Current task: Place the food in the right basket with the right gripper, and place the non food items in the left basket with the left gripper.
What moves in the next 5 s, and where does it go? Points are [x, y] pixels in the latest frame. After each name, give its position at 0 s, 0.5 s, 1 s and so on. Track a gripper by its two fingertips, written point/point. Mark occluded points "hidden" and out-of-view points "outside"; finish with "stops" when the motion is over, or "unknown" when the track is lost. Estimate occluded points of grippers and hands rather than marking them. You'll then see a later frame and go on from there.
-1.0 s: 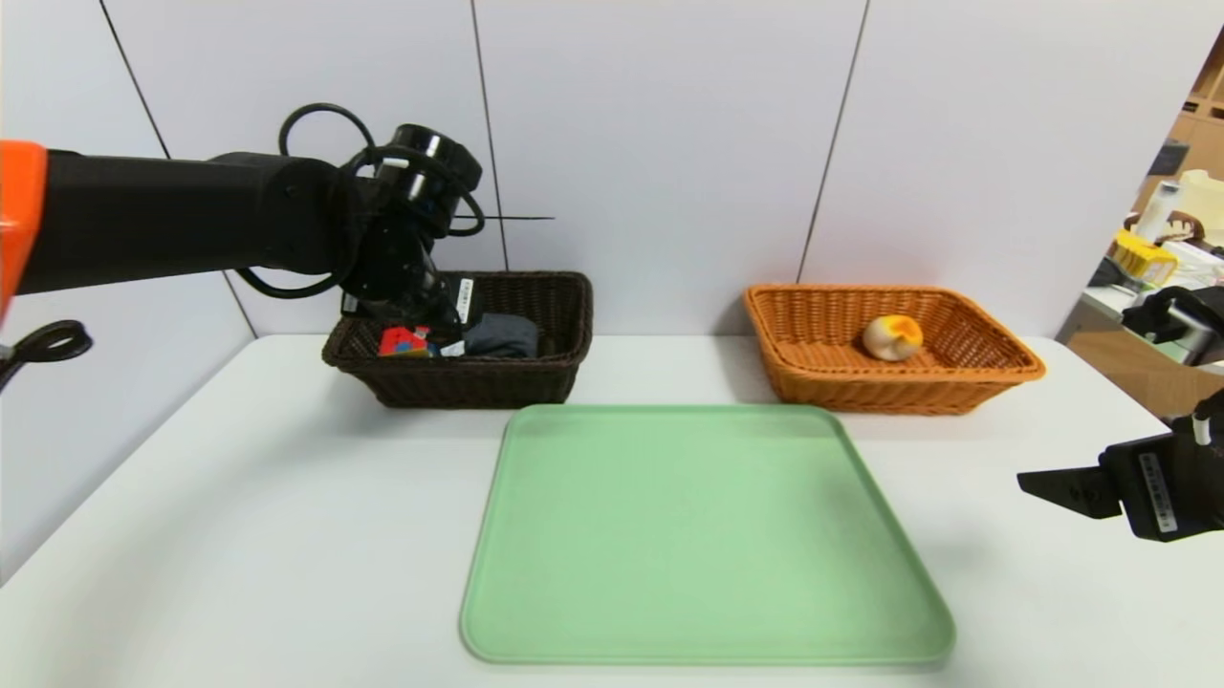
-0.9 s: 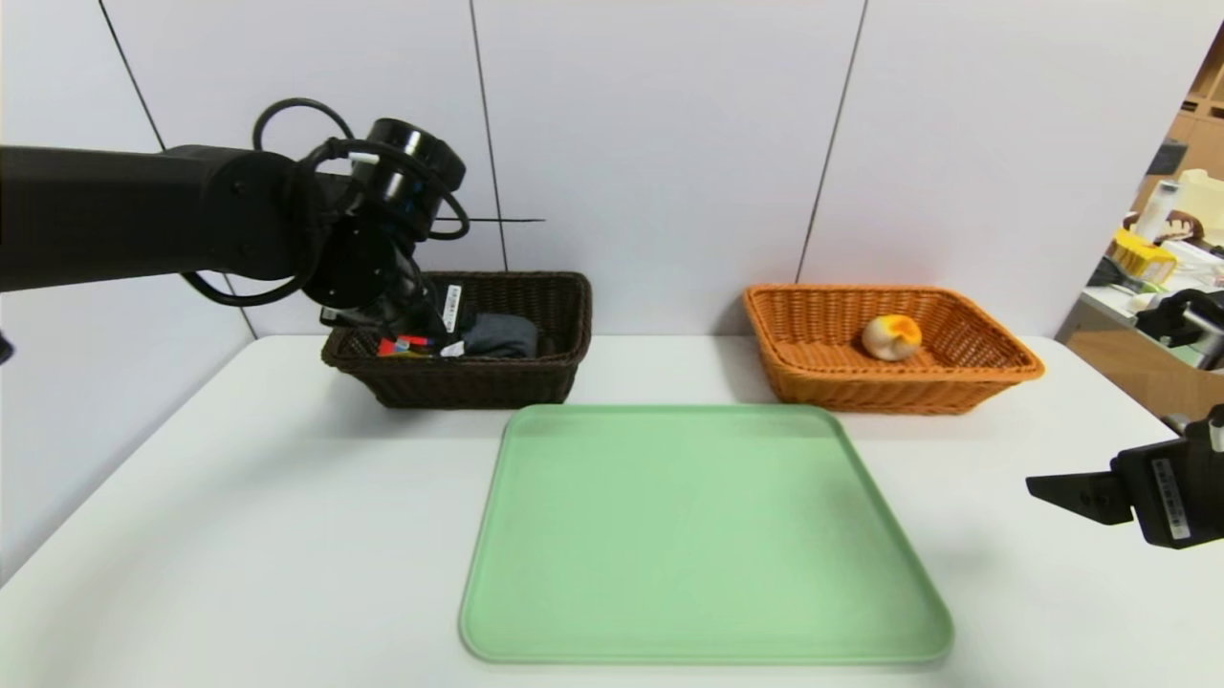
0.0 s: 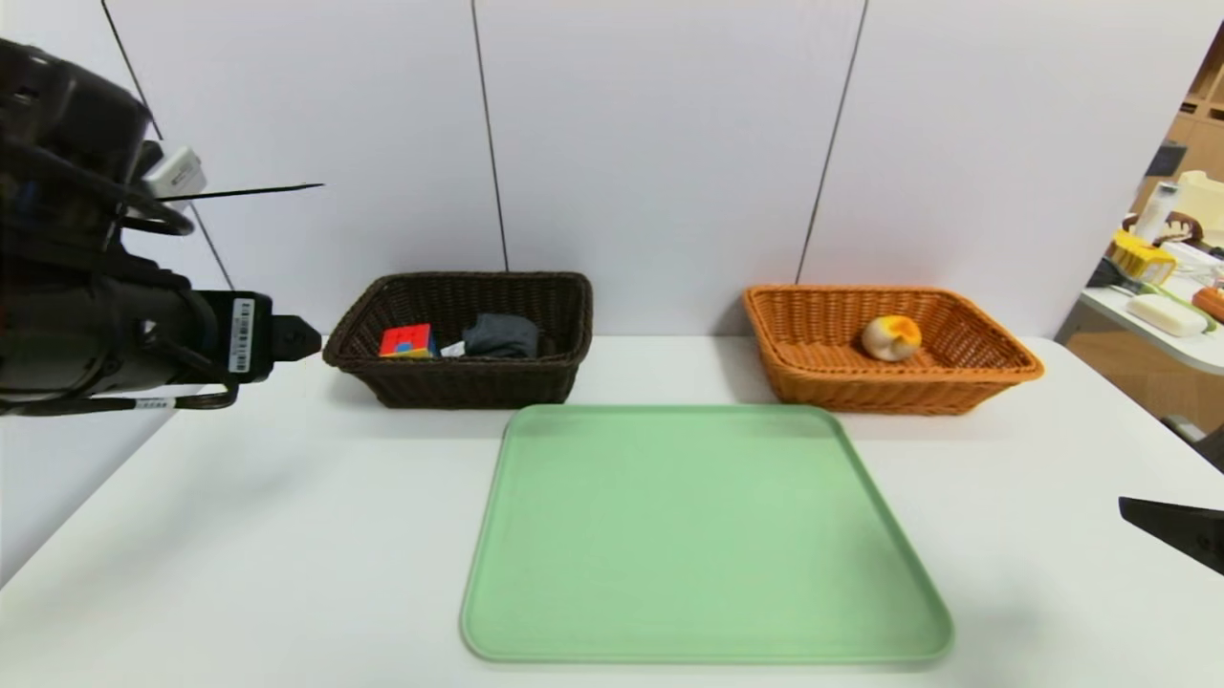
robot's left gripper: [173, 338]/[310, 339] [22, 400]/[183, 383] outside/[111, 478] outside/[58, 570] outside/[41, 633] outside/[29, 683] outside outside outside outside outside
robot's right gripper: [1130, 521]/outside [1187, 531]/outside outside outside outside outside outside outside outside outside outside

